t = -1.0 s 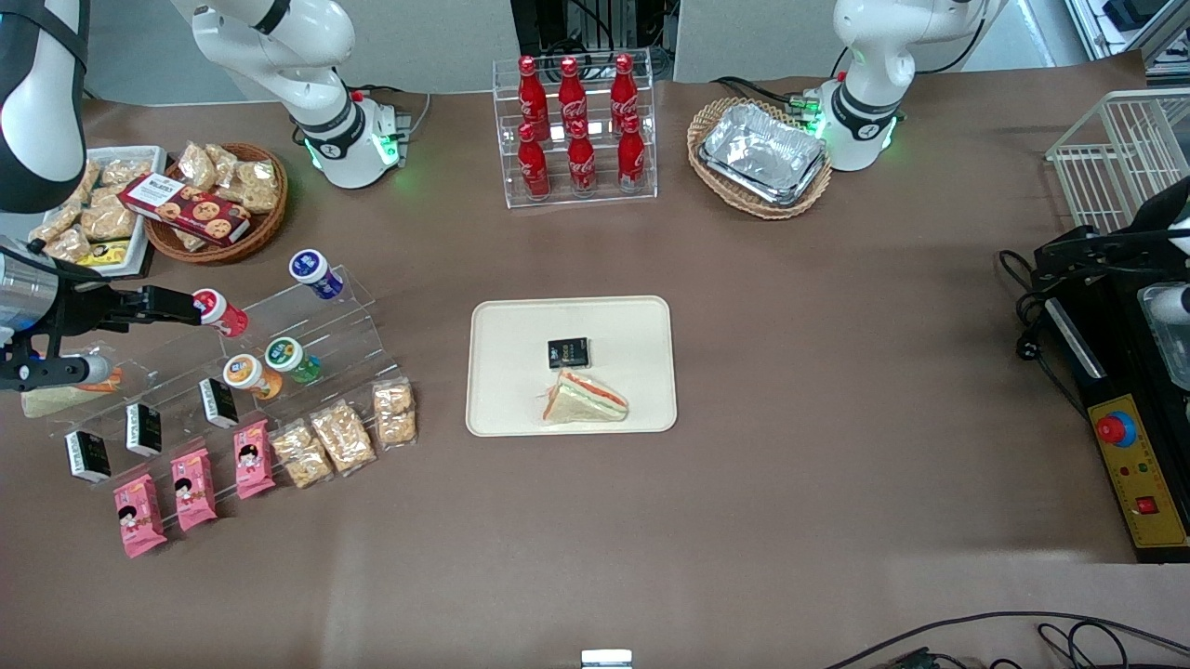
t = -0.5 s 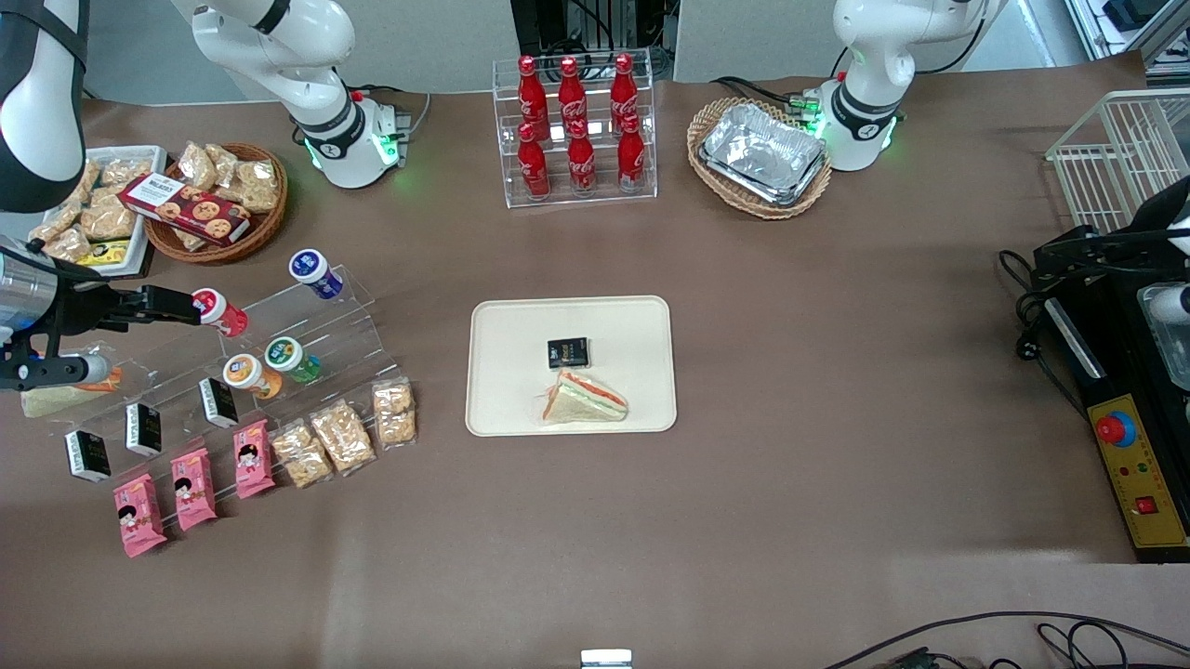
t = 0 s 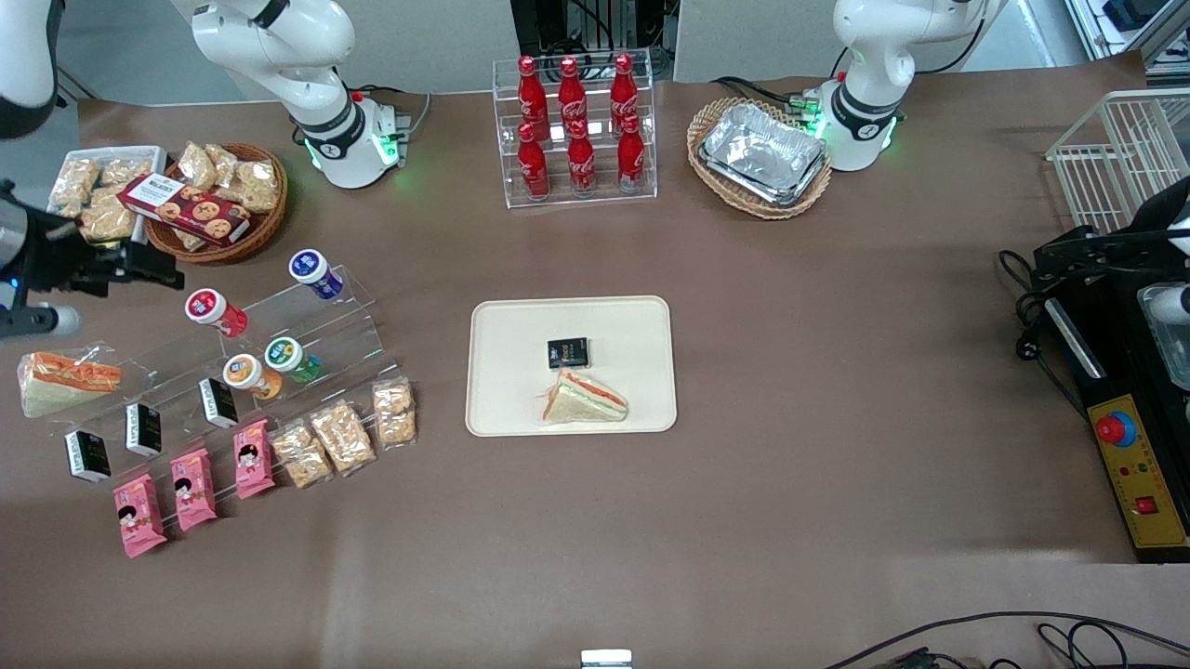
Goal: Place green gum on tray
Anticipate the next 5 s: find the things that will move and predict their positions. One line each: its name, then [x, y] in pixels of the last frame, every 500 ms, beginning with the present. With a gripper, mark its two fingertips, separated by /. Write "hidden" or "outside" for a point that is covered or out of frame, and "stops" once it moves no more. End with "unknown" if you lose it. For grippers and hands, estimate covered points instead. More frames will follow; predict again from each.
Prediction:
gripper: [112, 289]/[181, 281] [168, 300]/[230, 294] [222, 324]/[277, 319] [254, 358]/[305, 355] [256, 358]/[307, 357] [260, 360]/[309, 358] [261, 358]/[309, 356] [261, 354]/[309, 352] [265, 349]/[313, 348] [270, 362]/[316, 360] [279, 366]/[310, 365]

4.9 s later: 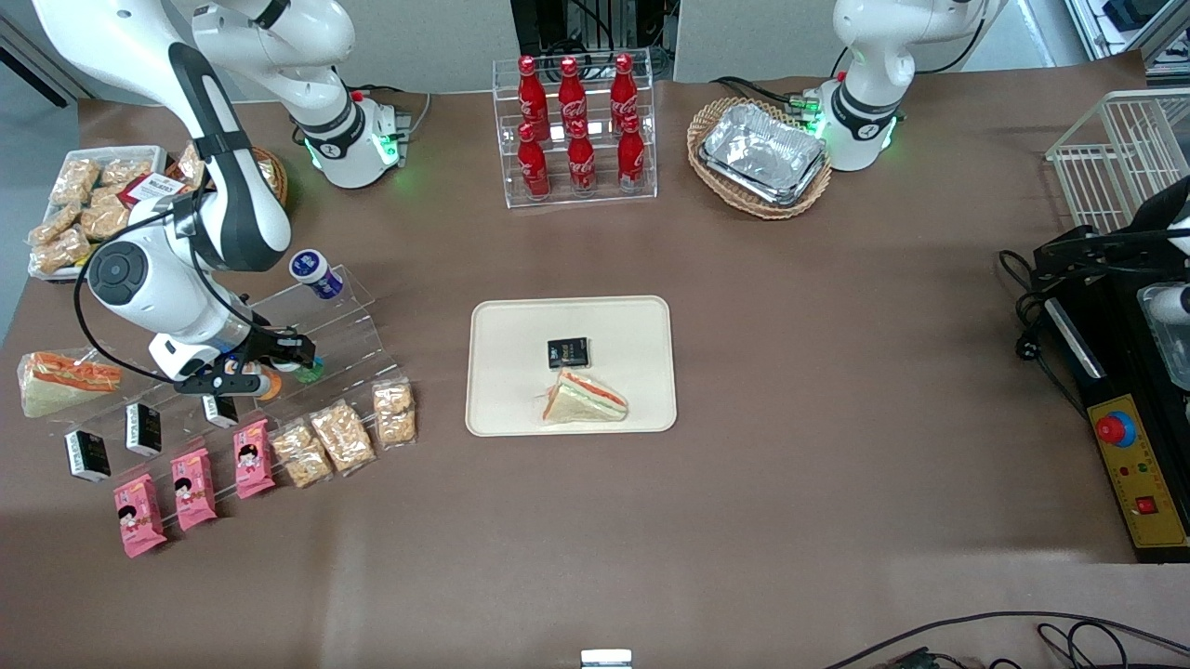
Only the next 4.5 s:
green gum bottle with white lid: [294, 361] [284, 352] [225, 311] [298, 295] [444, 306] [497, 311] [514, 324] stops
gripper: [280, 365]/[310, 365] [264, 357]/[296, 356] [190, 315]/[229, 312] [275, 289]/[315, 288] [435, 310]/[471, 310] [485, 316]/[515, 316] [499, 327]/[527, 328] [484, 335]/[530, 337] [394, 350]/[444, 356] [234, 324]/[290, 323]

